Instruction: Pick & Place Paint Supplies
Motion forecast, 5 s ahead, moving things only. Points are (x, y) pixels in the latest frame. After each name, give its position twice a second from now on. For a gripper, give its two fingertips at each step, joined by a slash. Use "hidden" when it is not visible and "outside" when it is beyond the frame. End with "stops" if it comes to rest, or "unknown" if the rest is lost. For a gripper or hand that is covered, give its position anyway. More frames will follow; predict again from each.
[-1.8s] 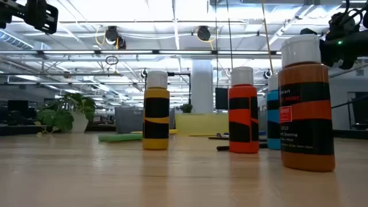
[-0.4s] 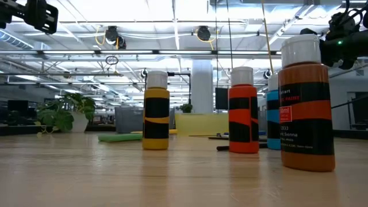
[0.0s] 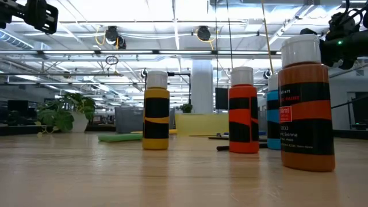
robot's left gripper: outside outside outside outside outside outside outside outside outside (98, 17)/outside (146, 60)/(151, 47)

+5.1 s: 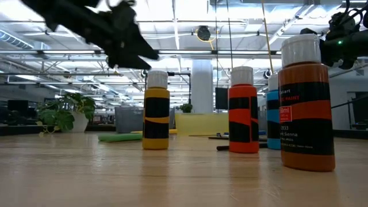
yellow-handled scissors: (154, 132) (154, 132) (164, 132) (169, 132) (167, 133) (165, 134) (164, 134) (162, 134) (162, 133) (161, 125) (159, 114)
green-handled tool: (124, 137) (124, 137) (140, 135) (160, 136) (156, 135) (151, 135) (147, 136) (142, 139) stops
robot's left gripper: (154, 68)/(161, 59) (160, 115)/(171, 115) (158, 135)/(168, 139) (160, 134)/(170, 137) (175, 115)/(183, 113) (178, 131)/(185, 130) (177, 131)/(184, 130) (179, 125)/(184, 124) (176, 127)/(182, 128) (174, 136)/(179, 137) (177, 129)/(178, 129)

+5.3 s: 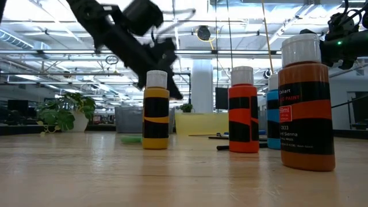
yellow-handled scissors: (159, 108) (175, 22) (159, 2) (157, 1) (163, 1) (168, 1) (193, 5) (209, 8) (195, 19) (171, 37) hidden
robot's left gripper: (182, 94)/(183, 94) outside outside outside outside outside outside outside outside (195, 23)/(195, 23) (176, 61)/(176, 61)
robot's right gripper: (296, 61)/(305, 63) (296, 61)/(305, 63) (296, 61)/(305, 63) (297, 55)/(307, 59) (281, 63)/(286, 73) (273, 26)/(270, 37) (225, 21)/(225, 22) outside outside (233, 8)/(233, 8) (234, 29)/(234, 29)

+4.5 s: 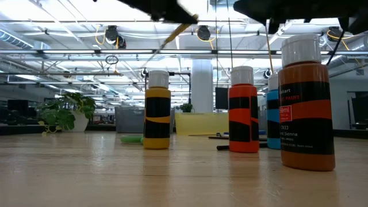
grey plastic bin: (145, 120) (144, 120) (144, 120) (137, 119) stops
robot's left gripper: (195, 23)/(195, 23) (176, 61)/(176, 61) (167, 101)/(167, 101) (162, 106)/(162, 108) (157, 101)/(158, 106) (159, 39)/(154, 31) (156, 32)/(150, 19) (157, 32)/(152, 20) stops
robot's right gripper: (233, 8)/(233, 8) (234, 29)/(234, 29) (234, 41)/(234, 41) (236, 36)/(236, 36) (237, 35)/(237, 35) (230, 34)/(230, 34) (234, 95)/(236, 94) (250, 124)/(249, 119) (252, 139)/(250, 133) (256, 145)/(255, 142) (257, 144)/(256, 143)

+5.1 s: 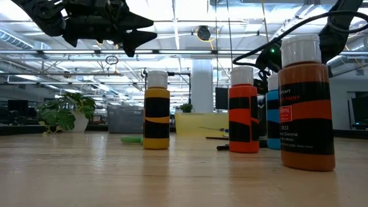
blue-handled scissors: (232, 131) (221, 87) (212, 62) (199, 62) (186, 62) (186, 64) (186, 65) (167, 73) (156, 88) (145, 103) (138, 113)
robot's left gripper: (157, 34)/(153, 22) (157, 32)/(153, 19) (160, 27)/(156, 13) (166, 39)/(169, 19) (173, 62)/(179, 45) (175, 68)/(180, 55) (177, 62)/(178, 60) (164, 68)/(164, 67) (143, 89)/(143, 89) (138, 97)/(138, 97) (133, 103)/(139, 97)
robot's right gripper: (254, 139)/(254, 139) (237, 95)/(236, 95) (230, 76)/(230, 76) (222, 82)/(222, 82) (210, 82)/(209, 81) (210, 81)/(210, 80) (210, 80)/(209, 79) (210, 76)/(209, 72) (207, 72)/(207, 69) stops

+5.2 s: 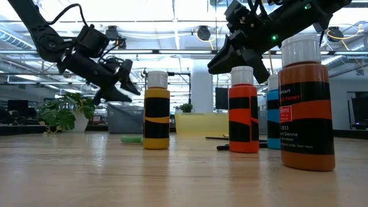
robot's left gripper: (134, 99)/(142, 92) (132, 89)/(138, 82) (103, 98)/(109, 95) (103, 99)/(110, 96) (111, 105)/(118, 102) (115, 103)/(122, 100) (110, 103)/(117, 101) (111, 104)/(119, 103) (117, 99)/(124, 98) (138, 81)/(143, 76) (148, 81)/(151, 74)
robot's right gripper: (207, 73)/(207, 69) (207, 73)/(207, 69) (206, 69)/(205, 66) (205, 69)/(205, 66) (205, 68)/(205, 65) (205, 68)/(205, 64) (205, 68)/(205, 64) (205, 67)/(204, 64) (205, 67)/(204, 64) (203, 64)/(203, 62) (201, 60)/(202, 58)

